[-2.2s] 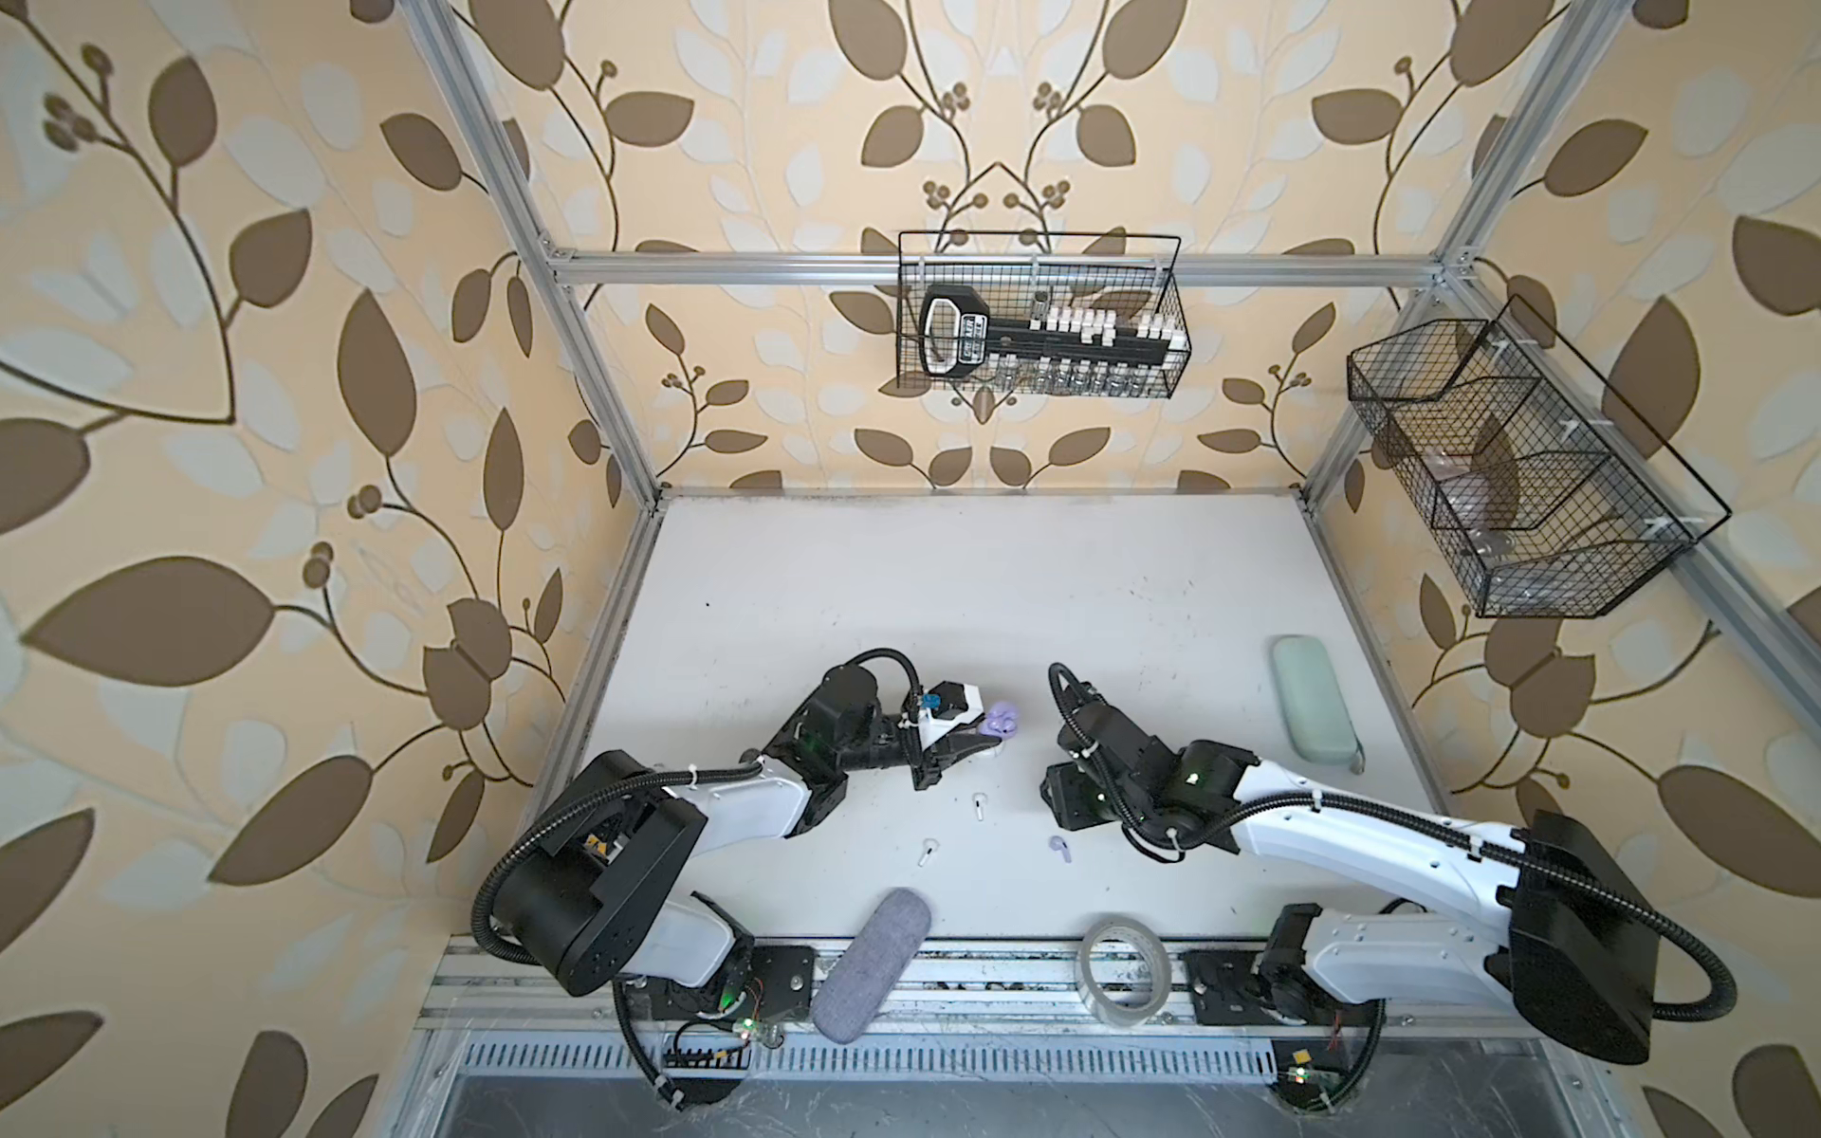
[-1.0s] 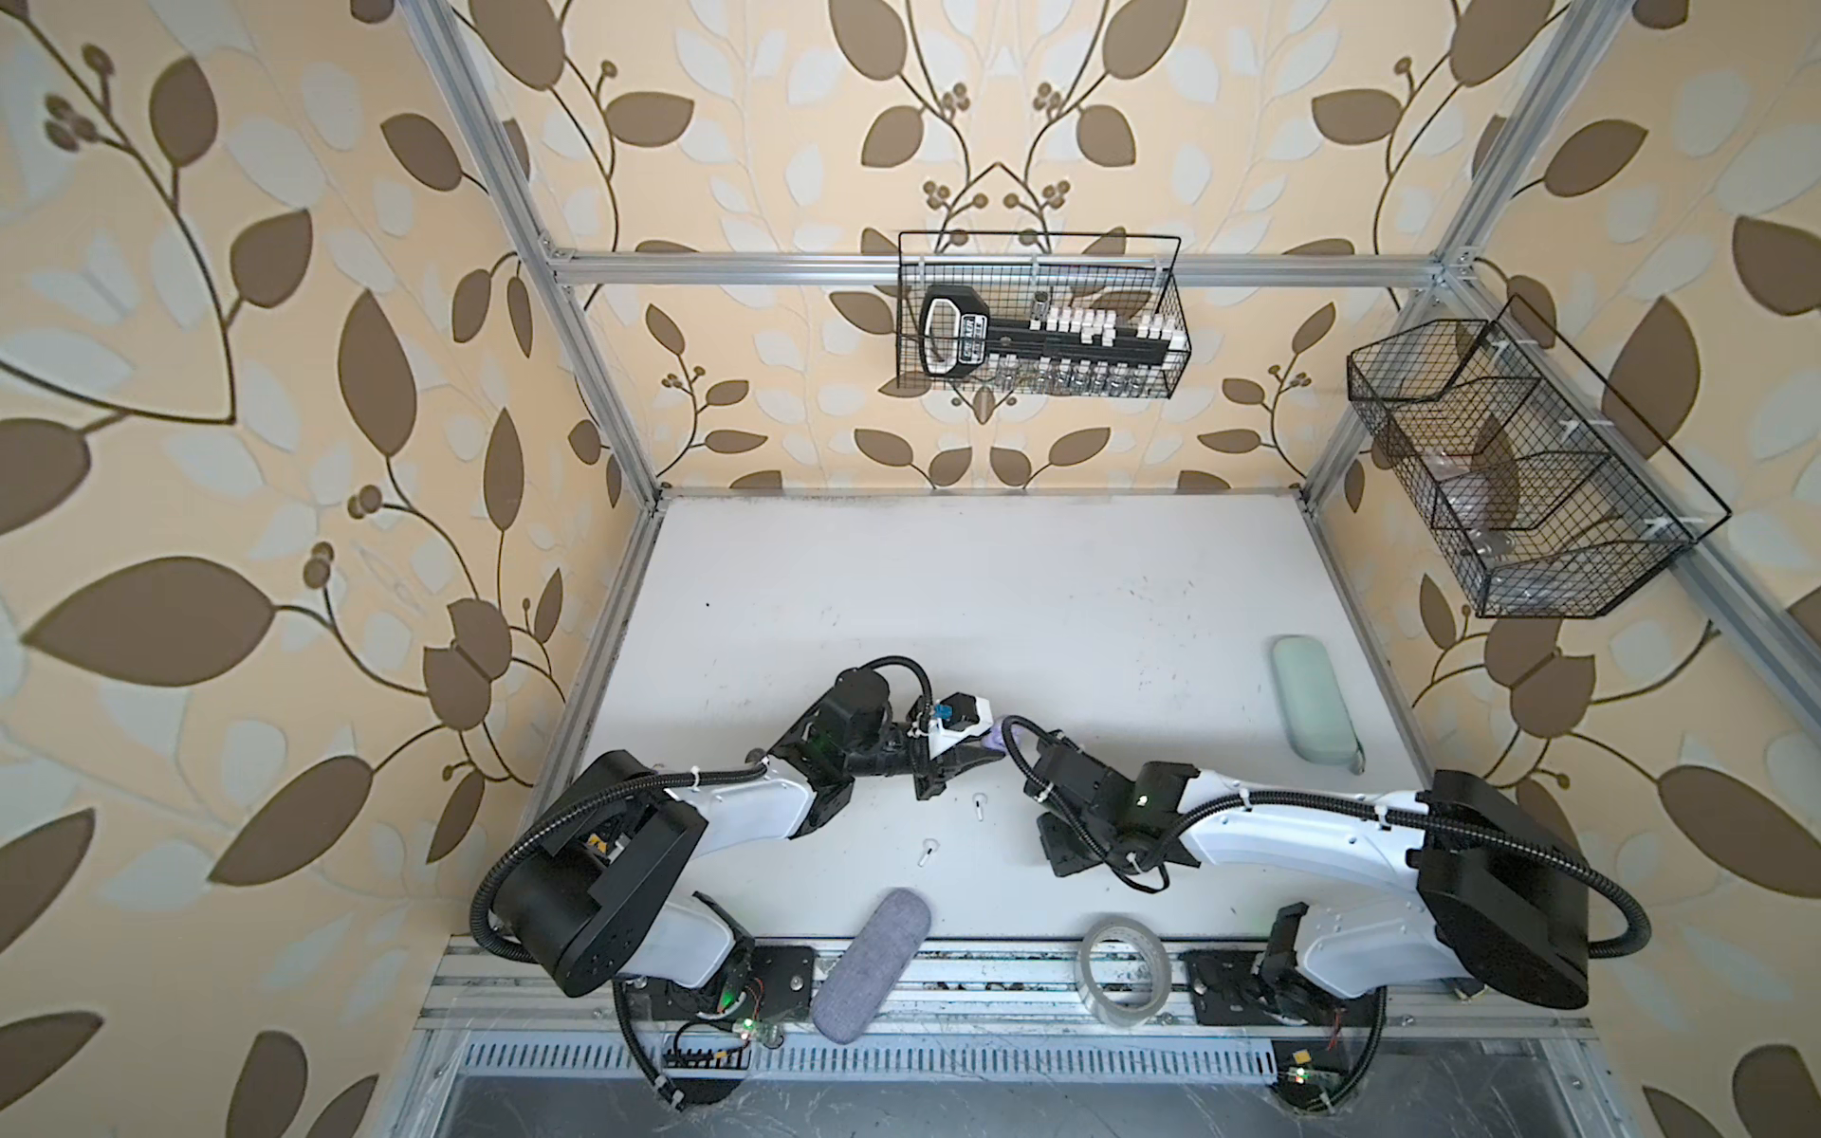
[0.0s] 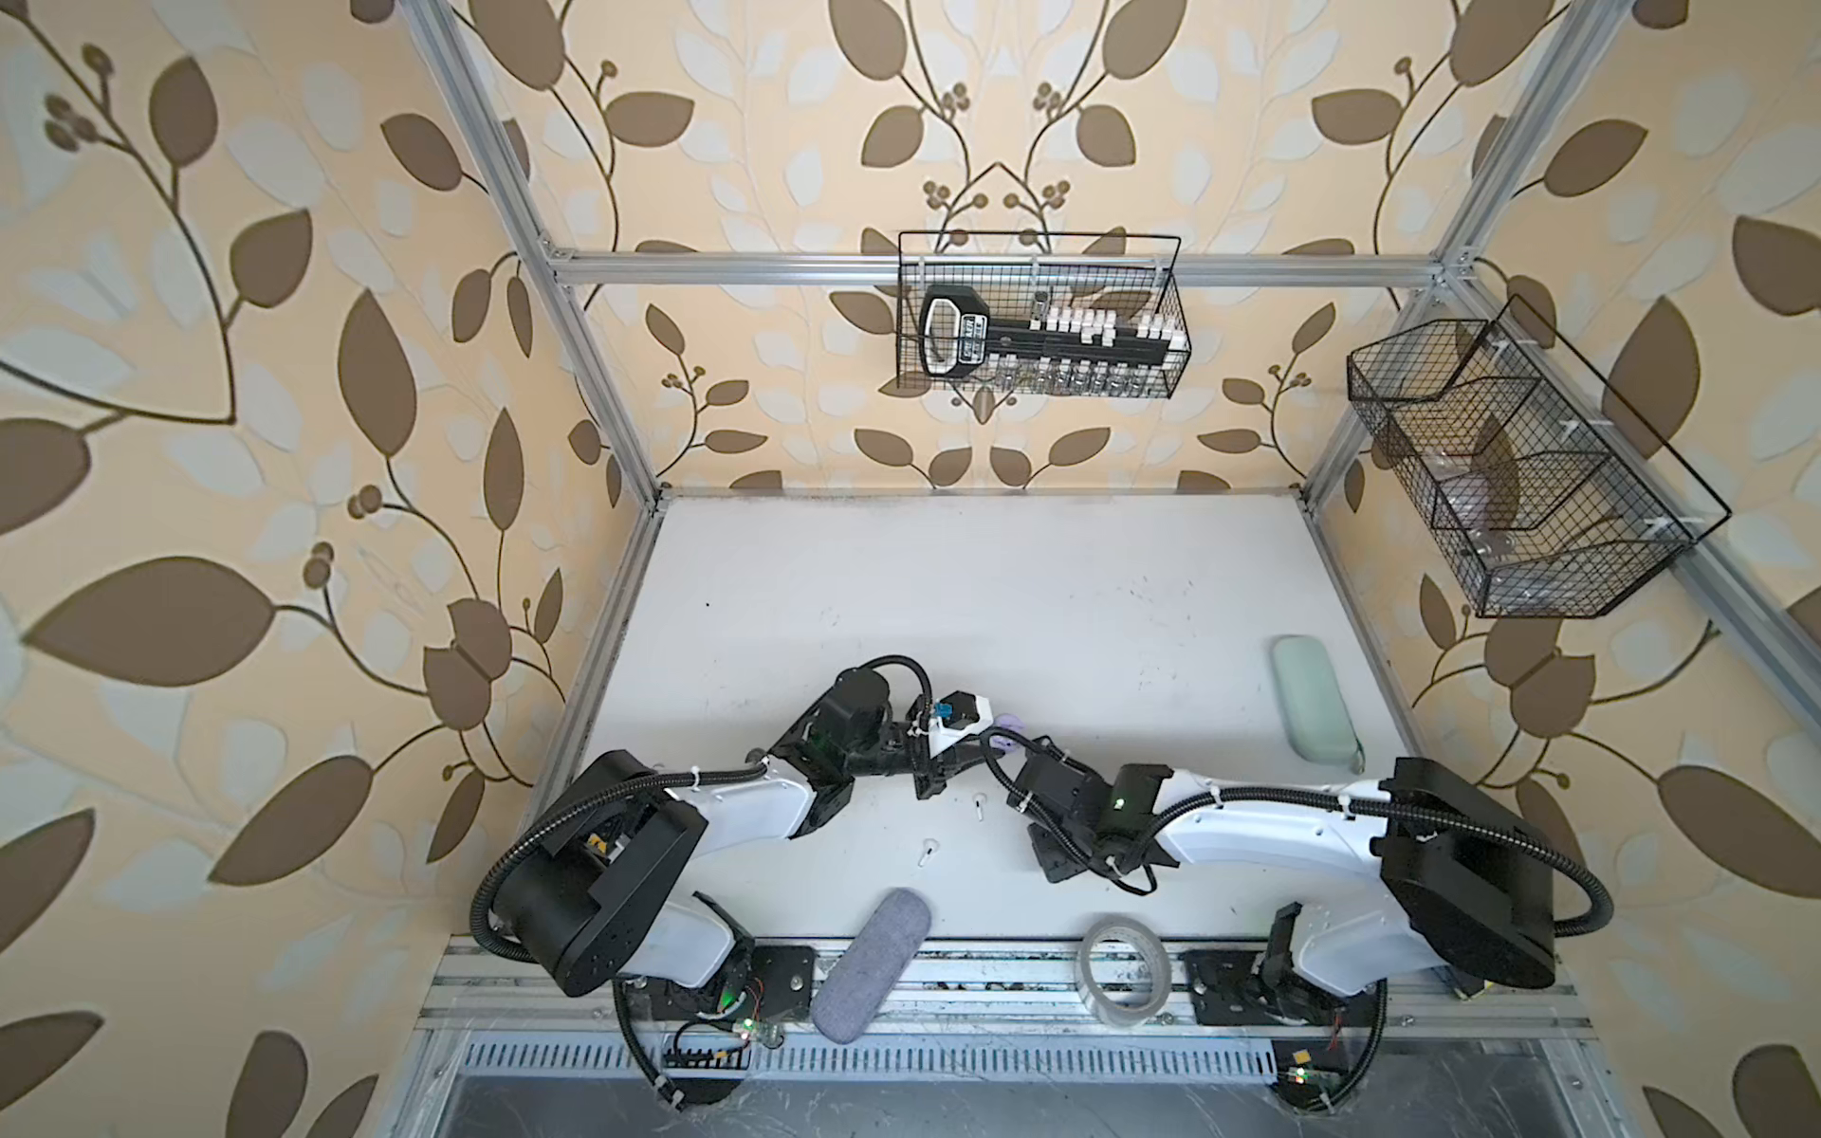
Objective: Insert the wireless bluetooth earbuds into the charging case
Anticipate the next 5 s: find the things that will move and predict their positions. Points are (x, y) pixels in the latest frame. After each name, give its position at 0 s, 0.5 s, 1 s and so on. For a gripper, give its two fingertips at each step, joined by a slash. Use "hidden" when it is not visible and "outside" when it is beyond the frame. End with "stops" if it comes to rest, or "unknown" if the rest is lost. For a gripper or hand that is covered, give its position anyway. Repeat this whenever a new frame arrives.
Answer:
robot's right gripper: (1048, 849)/(1066, 842) (1047, 848)/(1064, 841) (1048, 849)/(1063, 842) (1049, 849)/(1062, 843) (1057, 849)/(1067, 844) (1063, 819)/(1071, 816) (1063, 751)/(1071, 750) (1044, 721)/(1052, 720) (1026, 695)/(1033, 694) (1006, 687)/(1013, 687) (1004, 691)/(1010, 691)

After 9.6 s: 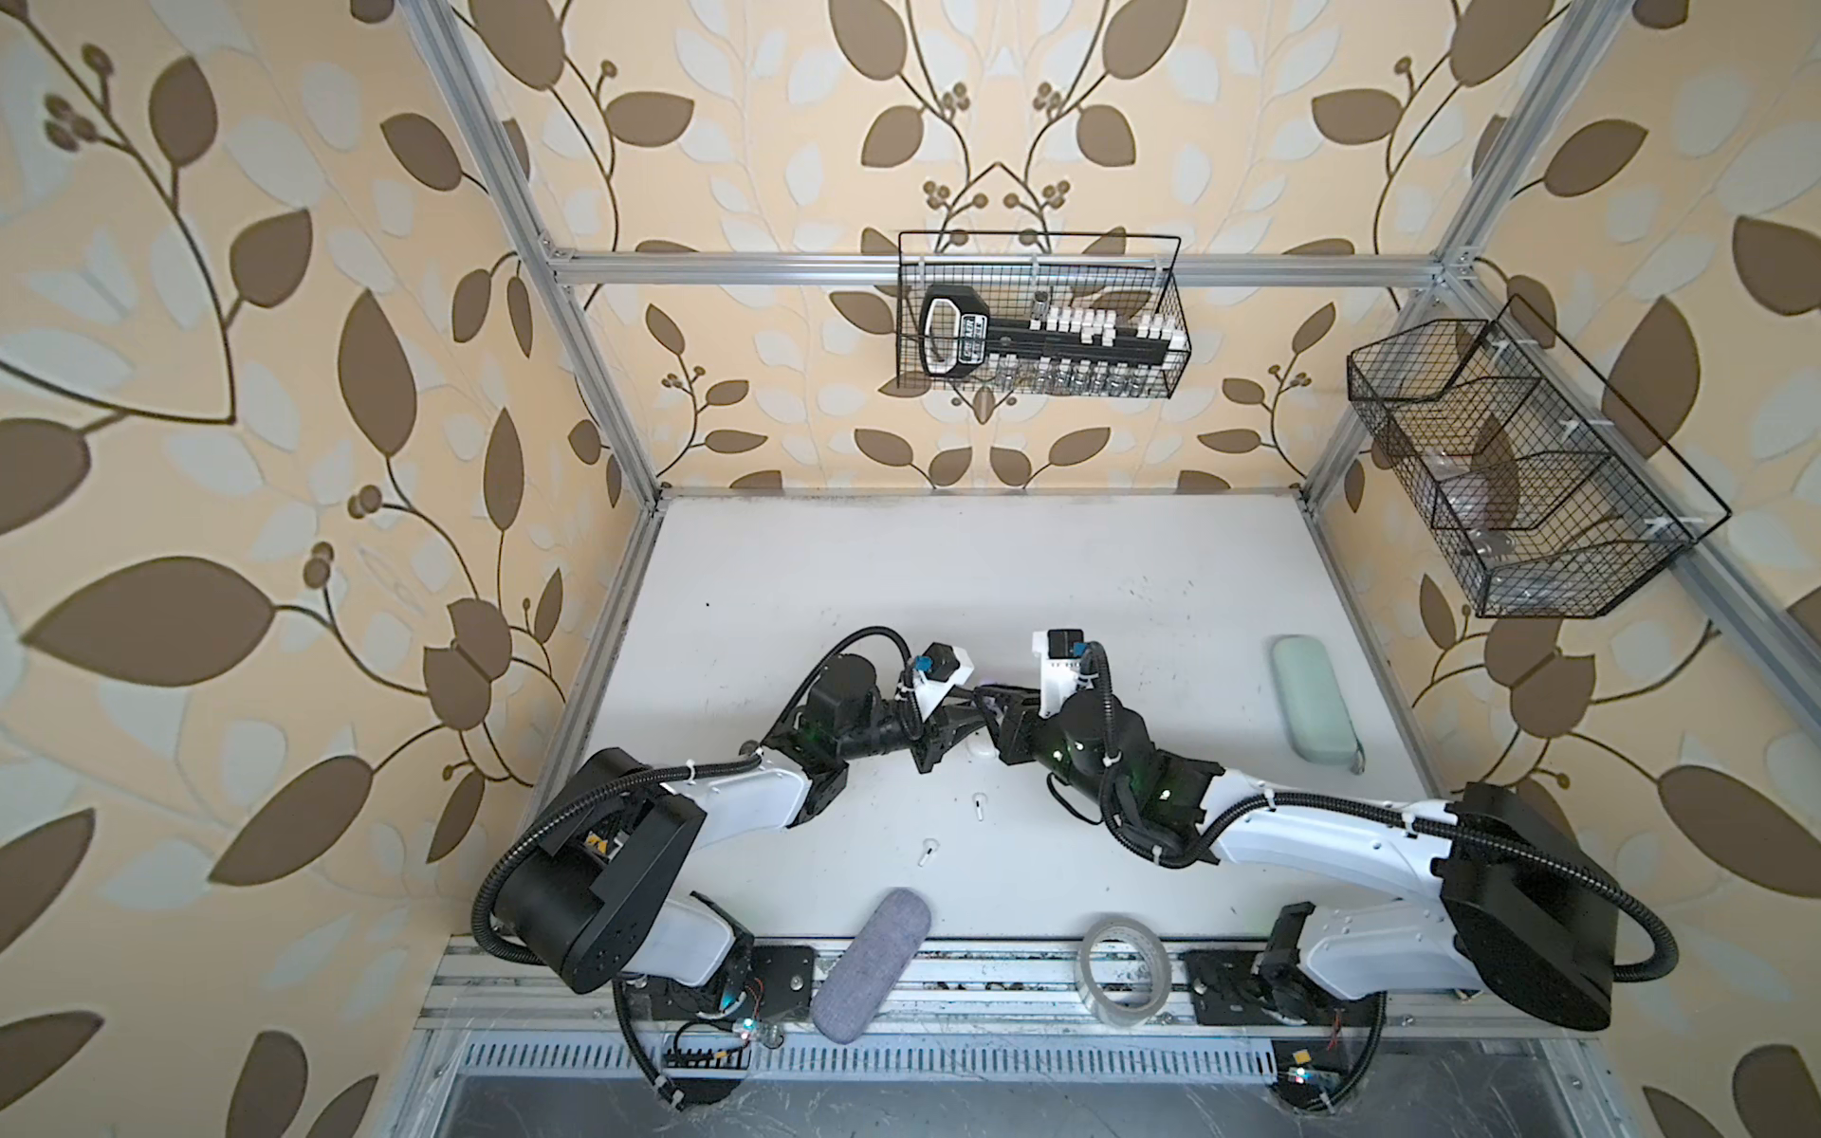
purple charging case: (984, 703) (984, 703) (984, 703) (984, 703) (984, 703) (984, 701) (984, 701) (988, 708) (995, 721) (1002, 733) (1009, 750)
robot's left gripper: (987, 701)/(994, 714) (987, 702)/(993, 715) (987, 702)/(993, 715) (987, 703)/(993, 716) (989, 703)/(996, 716) (987, 701)/(993, 714) (988, 702)/(994, 715) (989, 706)/(995, 720) (996, 716)/(1001, 731) (1002, 735)/(1006, 751) (1007, 752)/(1008, 769)
robot's right gripper: (974, 694)/(991, 693) (977, 694)/(991, 693) (979, 693)/(991, 692) (977, 695)/(990, 693) (977, 694)/(993, 691) (988, 686)/(1004, 684) (990, 686)/(1004, 684) (999, 687)/(1016, 685) (1012, 688)/(1032, 688) (1017, 695)/(1037, 695) (1014, 718)/(1031, 718)

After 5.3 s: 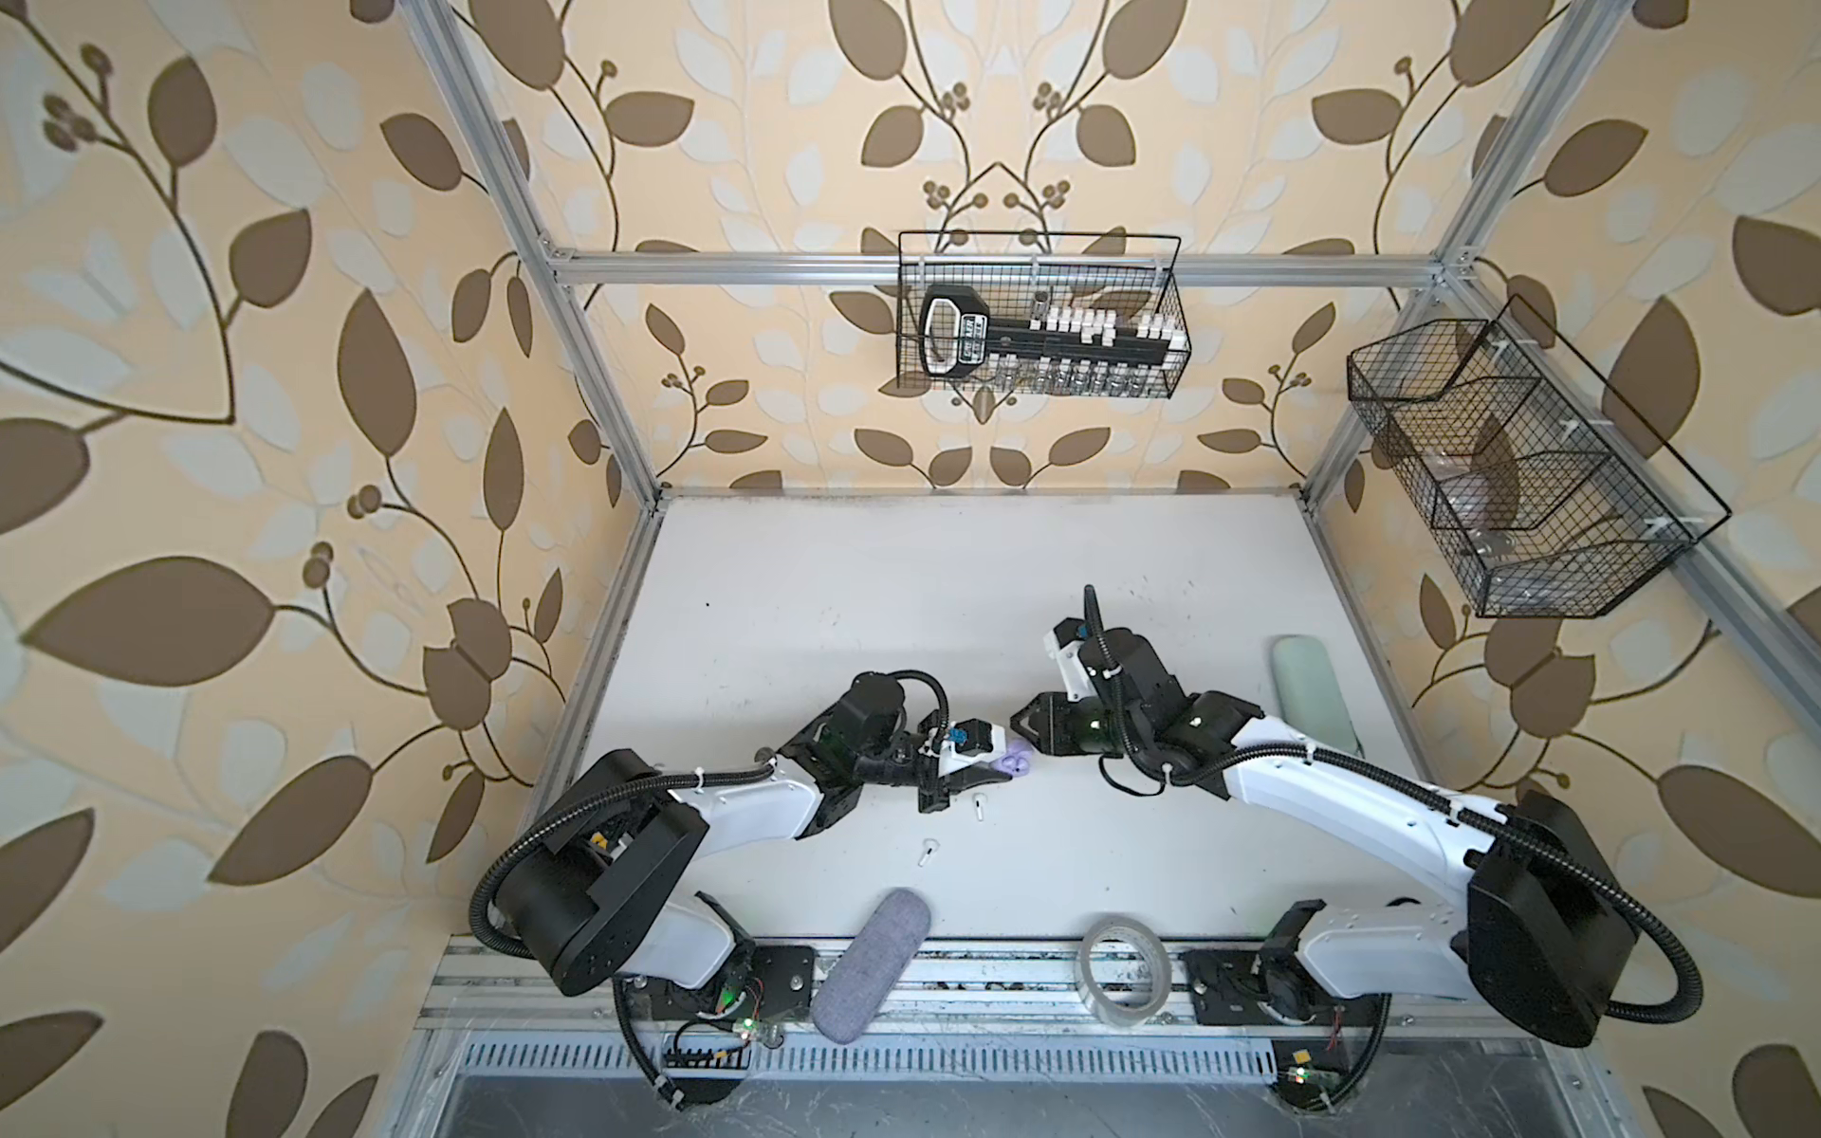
purple charging case: (1013, 760) (1013, 762) (1013, 765) (1013, 765) (1010, 762) (1011, 757) (1013, 751) (1013, 746) (1012, 734) (1010, 720) (1007, 714)
robot's left gripper: (1007, 759)/(1009, 776) (1009, 761)/(1010, 778) (1008, 762)/(1009, 779) (1006, 760)/(1007, 777) (1003, 755)/(1005, 772) (1003, 752)/(1006, 769) (1005, 747)/(1008, 763) (1007, 739)/(1011, 755) (1002, 738)/(1006, 753) (1004, 717)/(1009, 732) (1003, 713)/(1008, 728)
robot's right gripper: (1012, 723)/(1029, 723) (1004, 725)/(1020, 725) (995, 725)/(1010, 726) (994, 728)/(1008, 728) (991, 731)/(1005, 731) (991, 734)/(1006, 734) (1013, 715)/(1028, 716) (1011, 721)/(1026, 722) (1006, 723)/(1020, 723) (1031, 714)/(1056, 715) (1052, 714)/(1091, 715)

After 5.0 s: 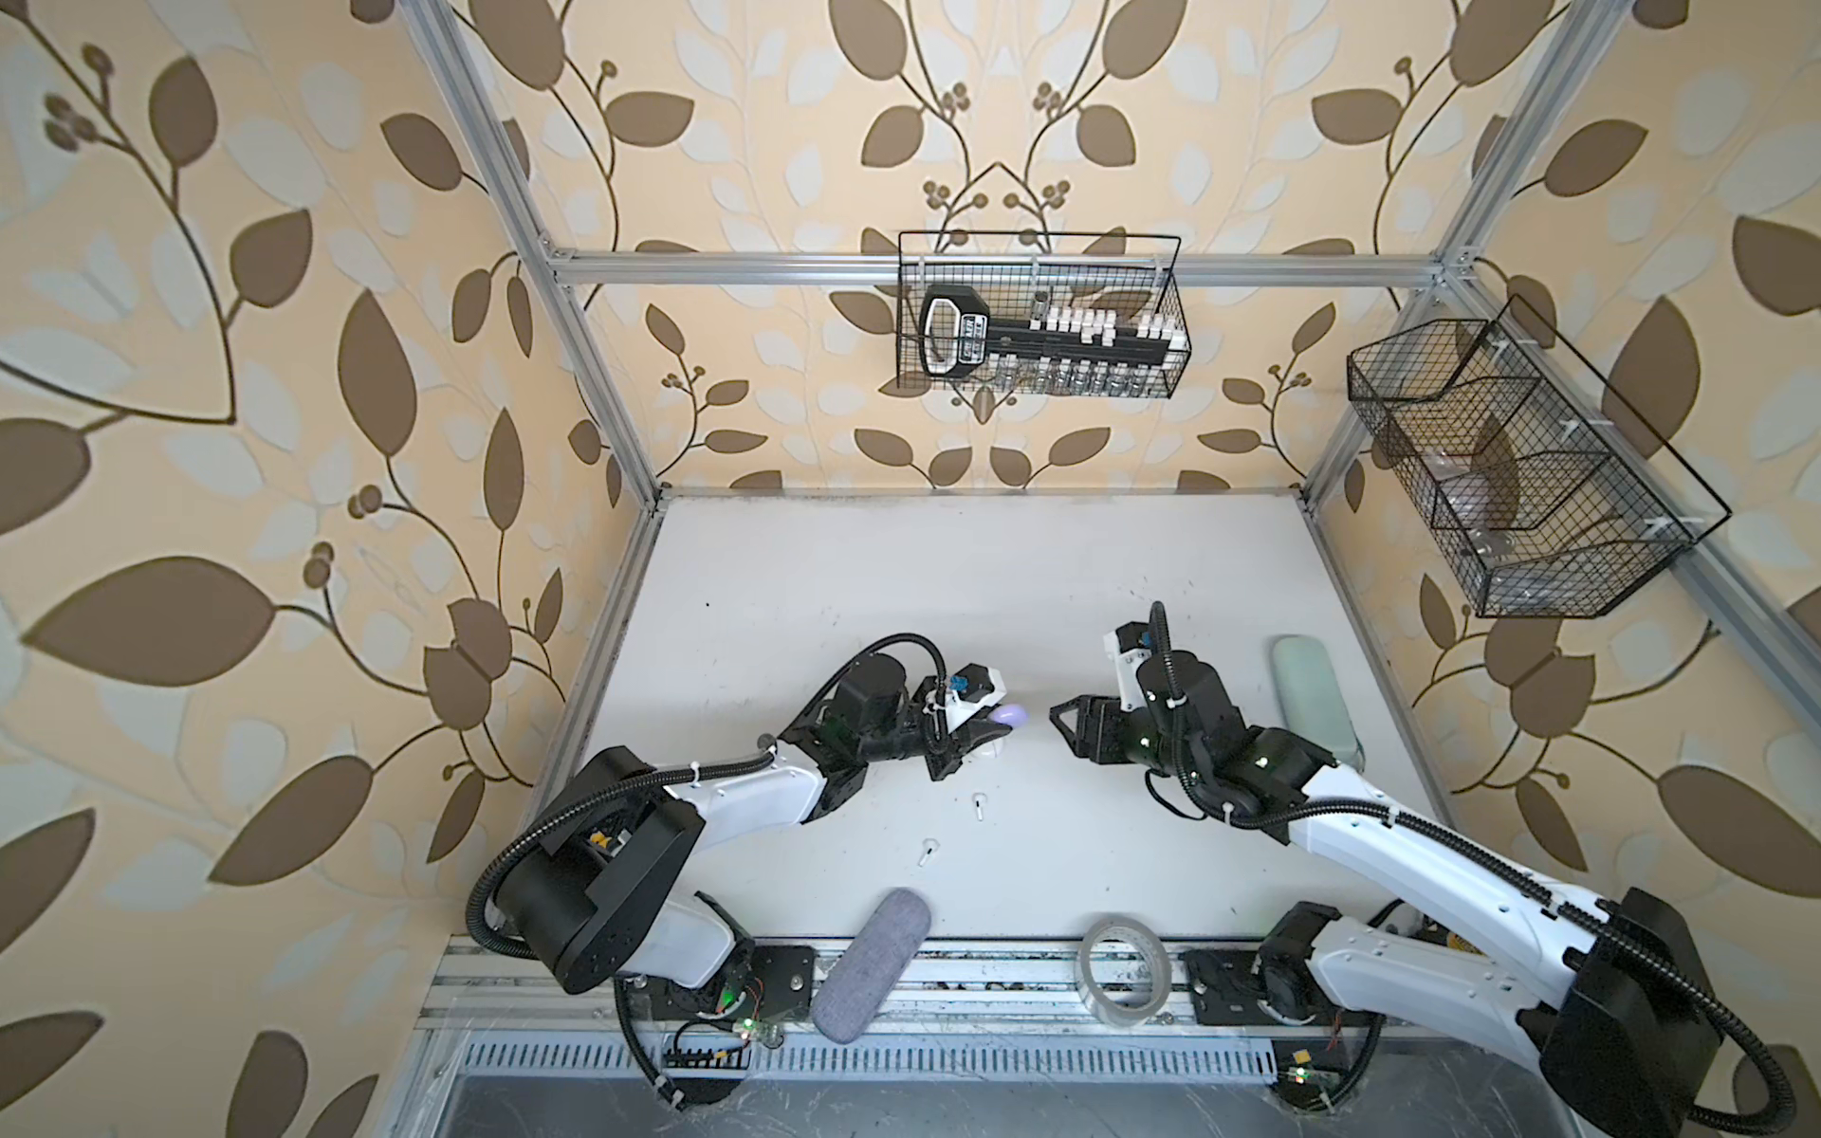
purple charging case: (1007, 714) (1010, 703) (1019, 691) (1038, 664) (1051, 649) (1055, 649) (1043, 654) (1049, 654) stops
robot's left gripper: (1003, 713)/(1008, 728) (1005, 701)/(1011, 715) (1013, 690)/(1019, 703) (1034, 663)/(1042, 673) (1050, 652)/(1059, 658) (1055, 650)/(1066, 652) (1043, 656)/(1053, 655) (1048, 657)/(1058, 654) stops
robot's right gripper: (1052, 714)/(1091, 715) (1078, 733)/(1138, 730) (1108, 750)/(1174, 744) (1107, 755)/(1174, 744) (1112, 754)/(1180, 742) (1112, 752)/(1179, 739) (1108, 771)/(1175, 754) stops

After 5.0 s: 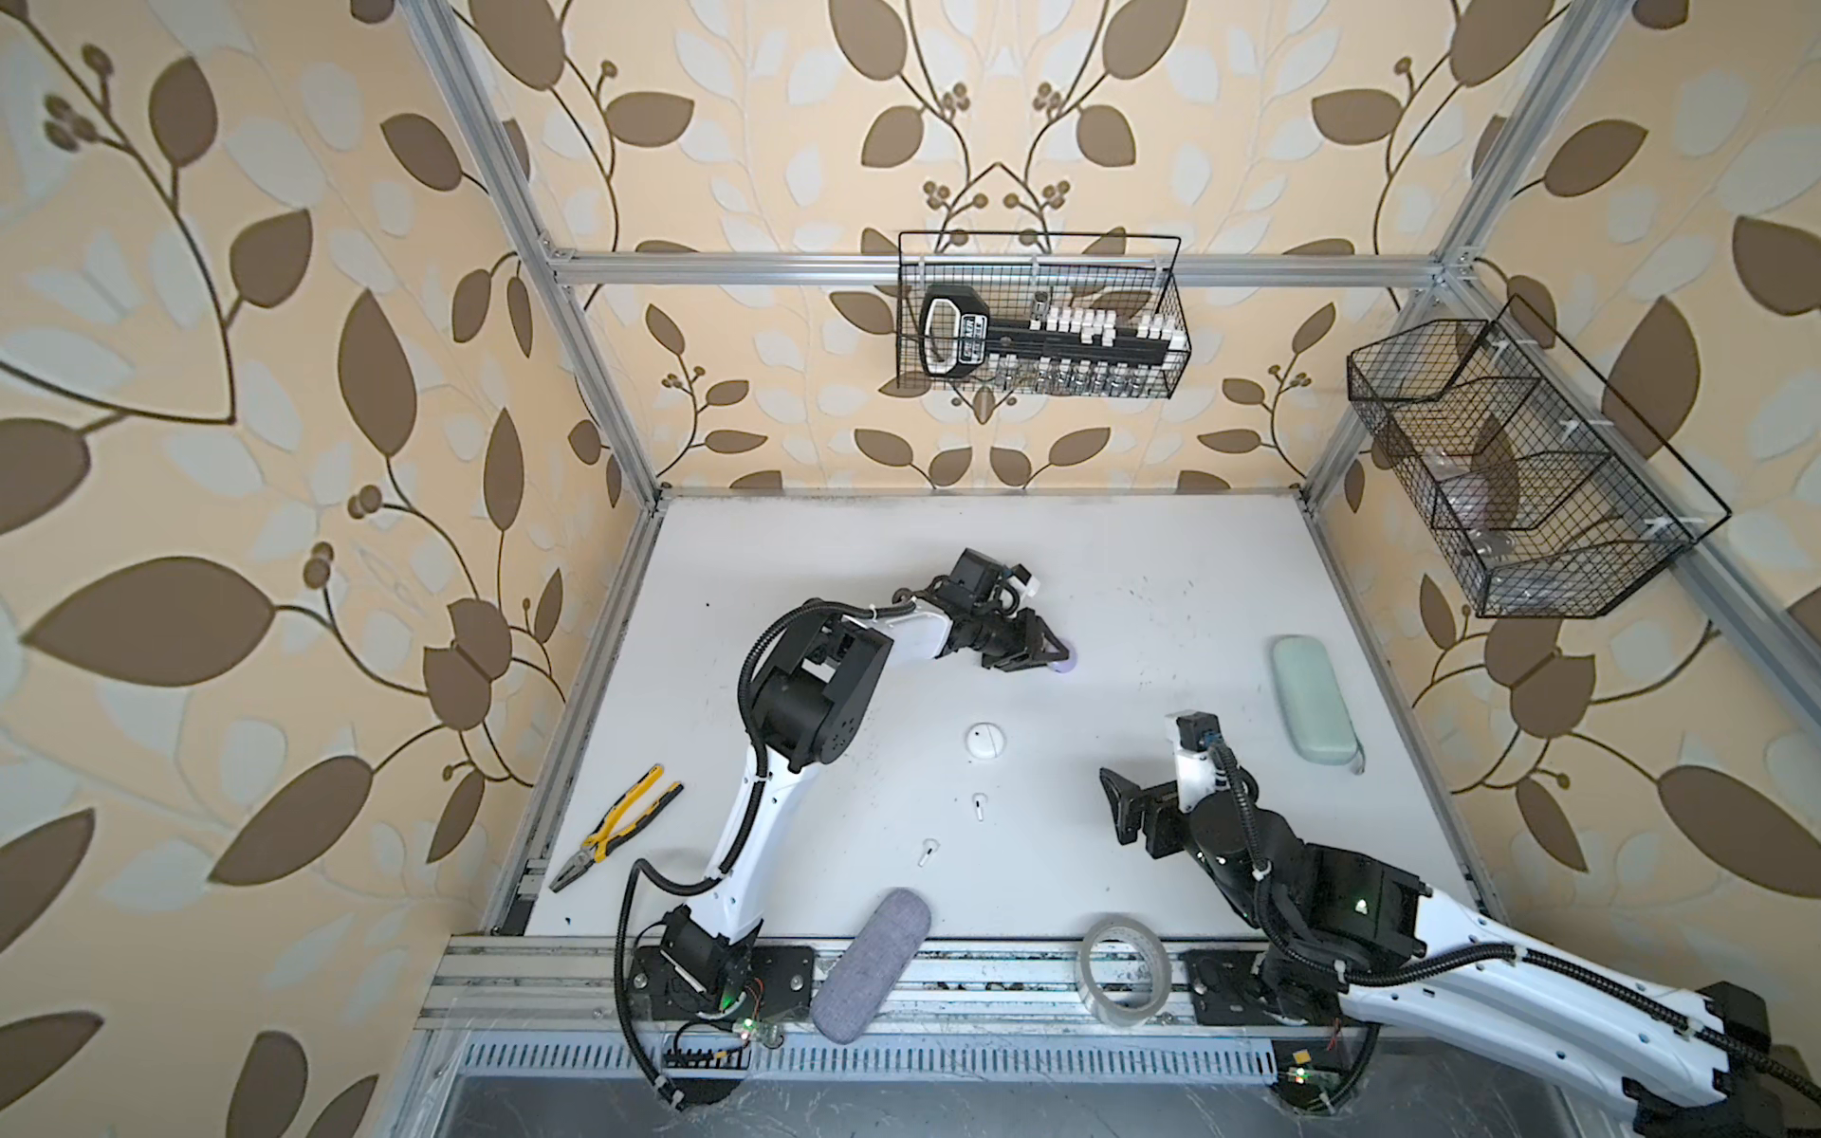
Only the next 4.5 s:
robot's left gripper: (1054, 660)/(1068, 655) (1049, 656)/(1076, 649) (1045, 652)/(1079, 644) (1028, 653)/(1057, 648) (991, 644)/(1025, 645) (956, 635)/(985, 649) (894, 619)/(938, 639) (888, 631)/(924, 654) (885, 663)/(915, 685) (882, 658)/(911, 679)
robot's right gripper: (1103, 774)/(1173, 754) (1102, 775)/(1172, 755) (1102, 775)/(1172, 754) (1103, 774)/(1173, 754) (1102, 775)/(1172, 754) (1083, 769)/(1155, 748) (1044, 742)/(1116, 722) (1000, 731)/(1069, 713) (971, 751)/(1033, 730) (965, 756)/(1022, 737)

